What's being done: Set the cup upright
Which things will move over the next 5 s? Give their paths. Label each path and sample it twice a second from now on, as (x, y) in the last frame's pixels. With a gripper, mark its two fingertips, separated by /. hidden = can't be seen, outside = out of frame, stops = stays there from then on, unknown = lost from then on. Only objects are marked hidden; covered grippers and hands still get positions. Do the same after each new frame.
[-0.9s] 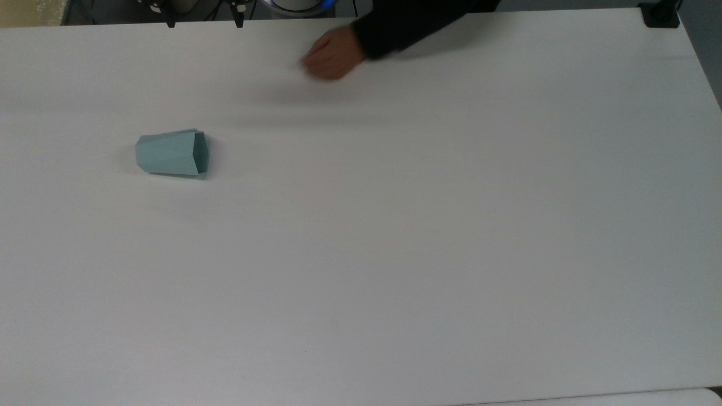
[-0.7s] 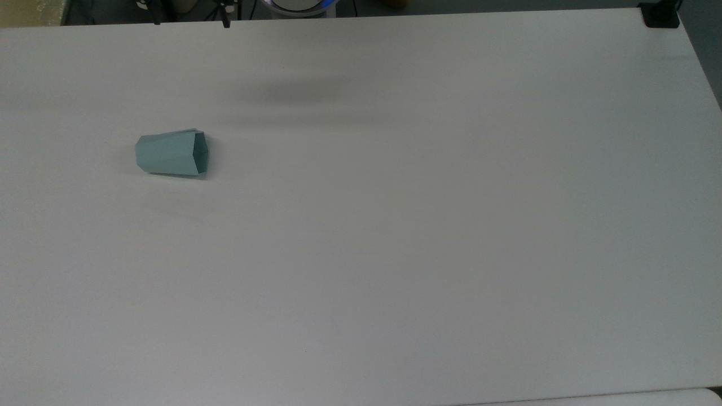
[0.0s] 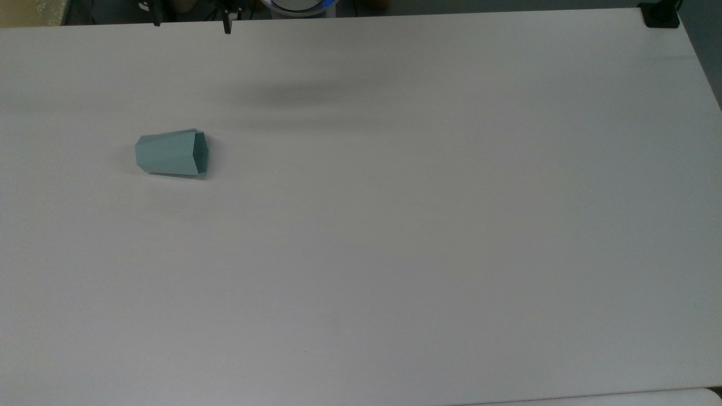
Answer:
teal hexagonal cup: (173, 152) (173, 152) (173, 152) (173, 152) (173, 152) (173, 152) (172, 152) (166, 153) (175, 149) (204, 111) (261, 114)
black two-finger gripper: (157, 26)/(228, 33) (196, 58)/(260, 85) (236, 108)/(281, 131) (207, 116)/(245, 144) (176, 119)/(211, 151) (156, 121)/(191, 153) (153, 130)/(176, 151) (155, 140)/(160, 144) (159, 139)/(163, 143) (180, 94)/(185, 97) (248, 106)/(252, 109)

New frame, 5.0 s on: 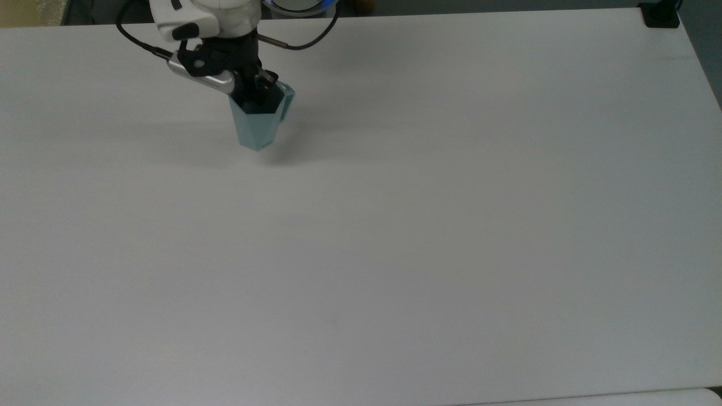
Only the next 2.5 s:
teal hexagonal cup: (261, 114) (293, 128) (306, 144) (303, 150) stops
black two-finger gripper: (247, 106)/(252, 108) (281, 122)/(286, 124) (295, 139)/(299, 141) (269, 130)/(301, 141) (245, 108)/(299, 124) (201, 70)/(263, 83)

